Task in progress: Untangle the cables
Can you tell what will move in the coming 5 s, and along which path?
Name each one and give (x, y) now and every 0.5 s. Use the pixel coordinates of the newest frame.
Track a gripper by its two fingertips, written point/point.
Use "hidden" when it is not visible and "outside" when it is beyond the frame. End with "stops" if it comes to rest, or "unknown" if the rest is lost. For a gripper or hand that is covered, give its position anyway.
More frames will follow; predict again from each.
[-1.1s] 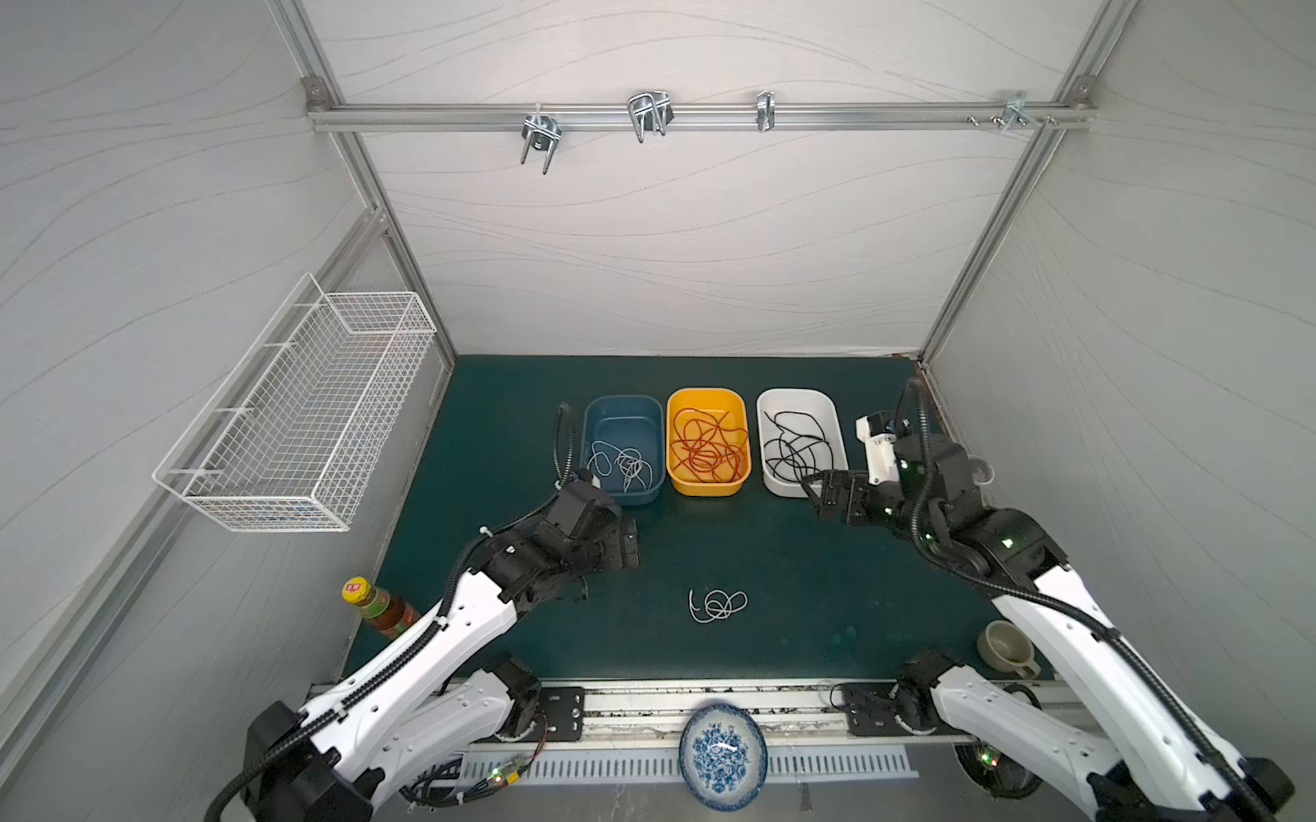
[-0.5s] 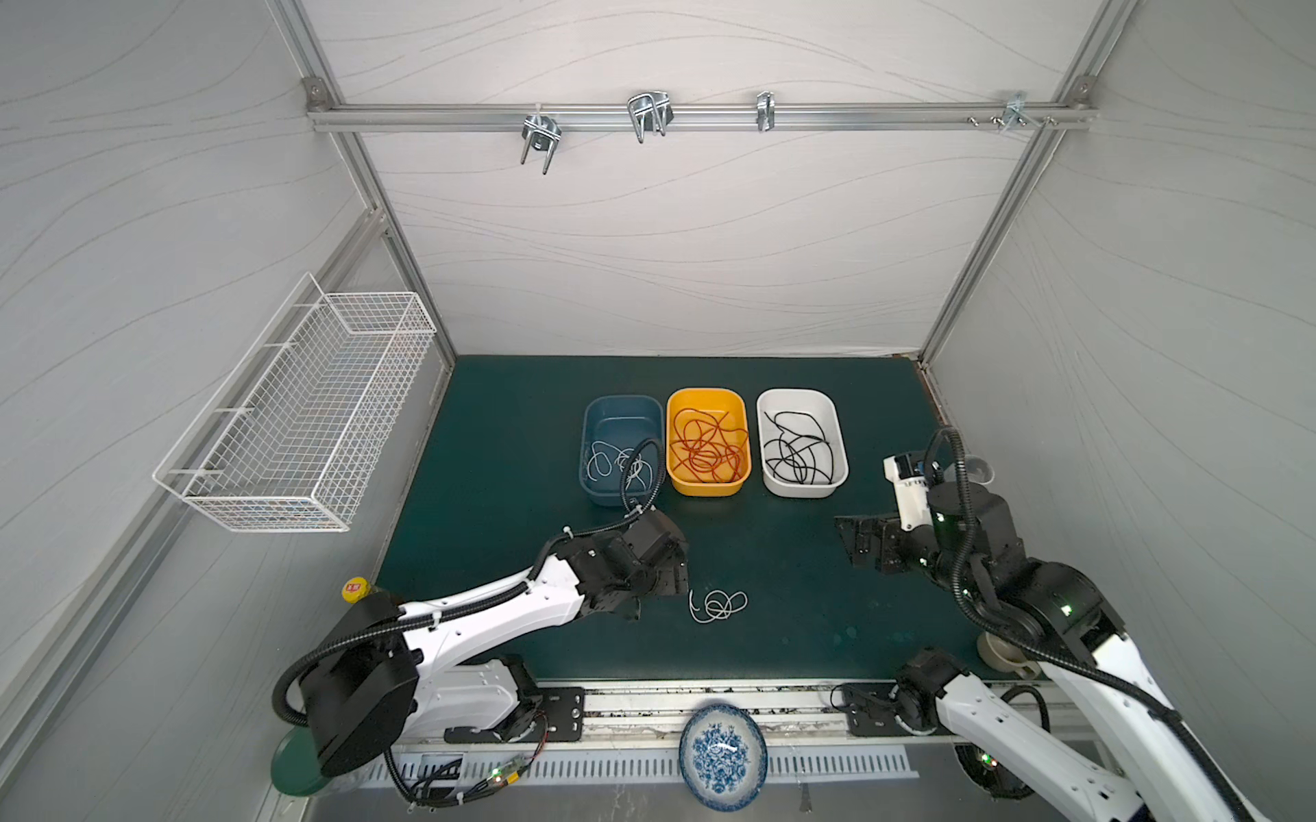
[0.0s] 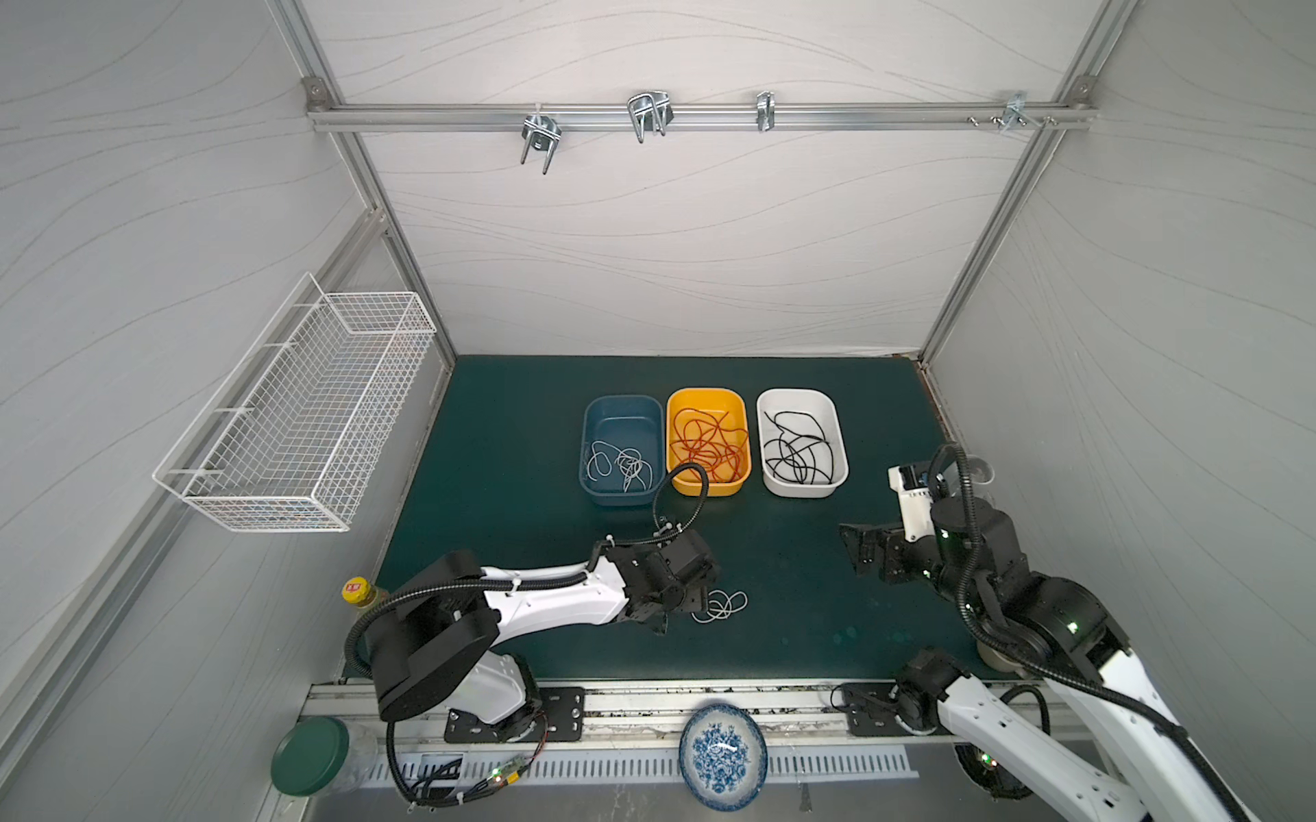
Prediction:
white coiled cable: (718, 604) (718, 604) (722, 600) (716, 572) (692, 534) (655, 489) (631, 465) stops
left gripper: (707, 584)/(697, 612) (711, 590)/(701, 612) (709, 598)/(705, 606) (706, 566)/(702, 574) (683, 524)/(682, 531) (645, 477)/(649, 480) (620, 450)/(626, 453) (615, 452)/(624, 454) (609, 449)/(627, 451) (610, 434)/(627, 437) (609, 400)/(621, 424)

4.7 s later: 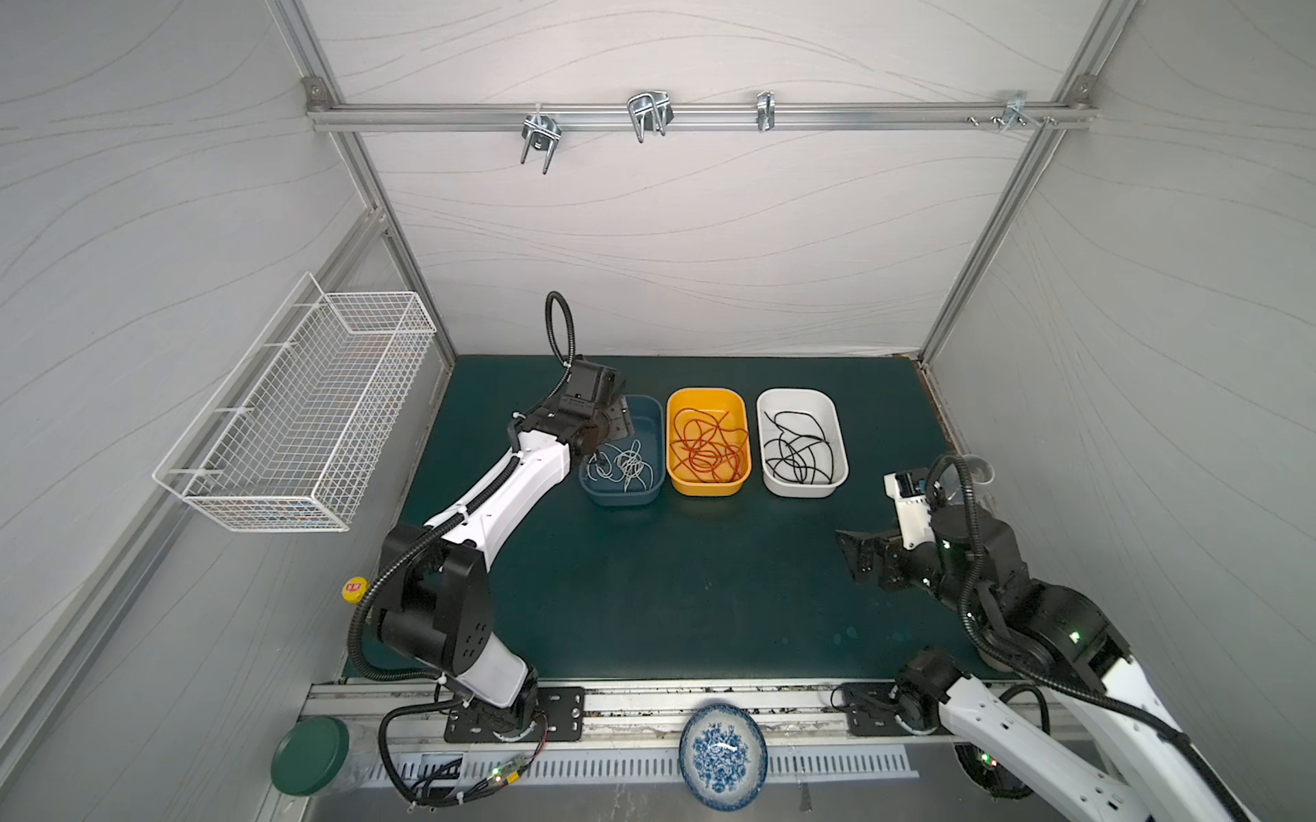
left gripper: (611, 427)/(627, 432) (603, 396)/(613, 429) (561, 456)/(572, 489) (563, 483)/(572, 512) (563, 481)/(568, 506) (555, 476)/(560, 503) (549, 476)/(555, 503) (546, 476)/(553, 501) (544, 475)/(552, 499) (549, 475)/(556, 499) (555, 471)/(562, 497)
right gripper: (835, 532)/(853, 575) (832, 530)/(851, 575) (825, 514)/(835, 557) (858, 481)/(853, 516) (839, 481)/(835, 506) (836, 475)/(832, 500) (834, 468)/(829, 492) stops

